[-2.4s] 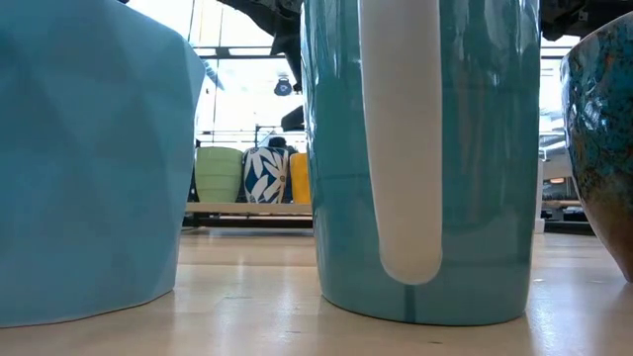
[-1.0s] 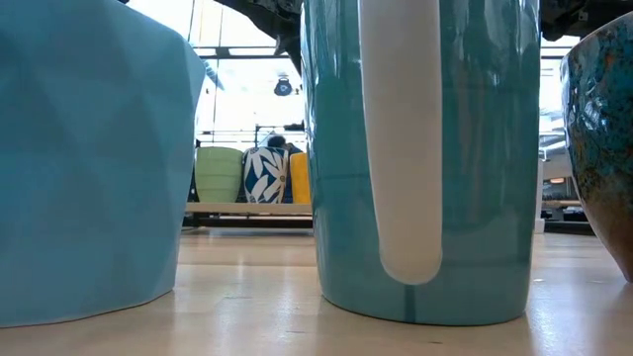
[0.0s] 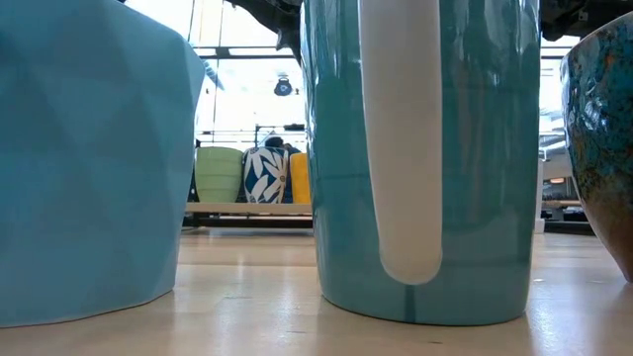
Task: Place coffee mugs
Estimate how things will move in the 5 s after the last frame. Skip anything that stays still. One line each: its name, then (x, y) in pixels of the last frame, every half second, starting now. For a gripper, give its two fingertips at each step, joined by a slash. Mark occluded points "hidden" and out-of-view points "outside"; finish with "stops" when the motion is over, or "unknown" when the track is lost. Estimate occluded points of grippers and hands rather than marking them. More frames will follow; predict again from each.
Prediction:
teal mug with white handle: (421, 136) (421, 136) (421, 136) (421, 136) (421, 136) (421, 136) (421, 136) (421, 136) (417, 136) (386, 136) (320, 126)

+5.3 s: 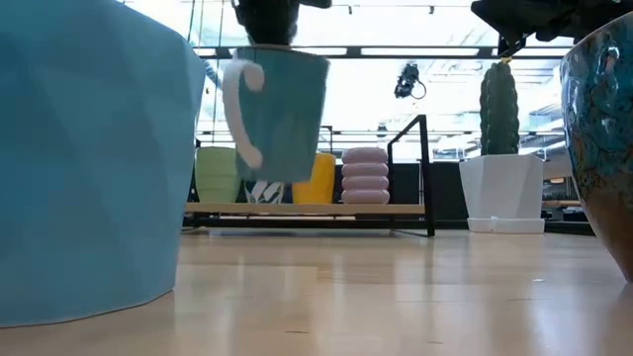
teal mug with white handle: (277, 114) (228, 133) (208, 152) (203, 160) (201, 162) (201, 162) (201, 162) (201, 162) (201, 162) (201, 162) hidden
light blue faceted mug: (67, 158) (67, 158) (67, 158) (67, 158) (67, 158) (67, 158) (67, 158) (67, 158) (67, 158) (79, 158) (137, 159)
left gripper: (271, 73)/(275, 79) (223, 99)/(227, 103) (204, 123)/(208, 127) (199, 132)/(203, 136) (204, 127)/(202, 127) (220, 104)/(206, 97) (237, 82)/(210, 67) (150, 56)/(136, 55) (98, 48)/(120, 62) (104, 69)/(117, 78) (157, 93)/(166, 100)

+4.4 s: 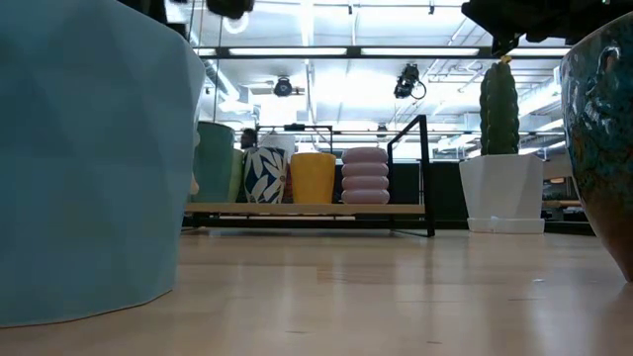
light blue faceted mug: (67, 158) (125, 159) (183, 160) (213, 162) (237, 164) (260, 166) (261, 169) stops
left gripper: (94, 64)/(107, 74) (147, 88)/(156, 96) (199, 112)/(205, 117) (224, 125)/(228, 129) (241, 135)/(245, 138) (258, 144)/(262, 147) (259, 146)/(264, 149) (261, 130)/(268, 133) (222, 82)/(228, 83) (47, 66)/(55, 66) outside

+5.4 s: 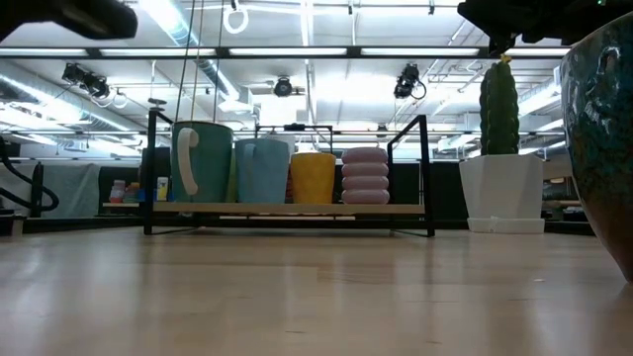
purple and white mug: hidden (0, 114) (276, 125) (318, 145) (319, 153) (320, 161) (323, 166) (337, 170) stops
left gripper: outside (3, 91)/(10, 93) (278, 89)/(284, 92) (315, 121)/(319, 122) (316, 129)/(321, 130) (318, 137)/(322, 138) (318, 144)/(323, 145) (325, 147)/(332, 147) (336, 137)/(342, 134) (331, 131)/(337, 128) (337, 130)/(344, 127)

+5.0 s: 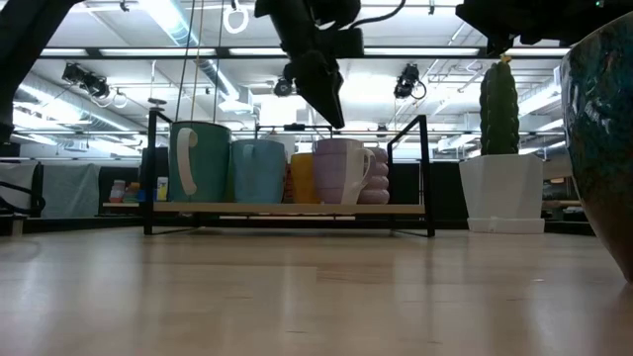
purple and white mug: (340, 171) (340, 171) (337, 170) (329, 168) (321, 167) (313, 170) stops
left gripper: (337, 130)/(344, 127) (332, 141)/(339, 138) (323, 149)/(329, 147) (309, 147)/(315, 145) (301, 143)/(307, 141) (295, 140)/(304, 139) (308, 134)/(319, 133) (342, 132)/(349, 131) (357, 147)/(362, 146) (349, 162)/(354, 160) (337, 163)/(342, 161)

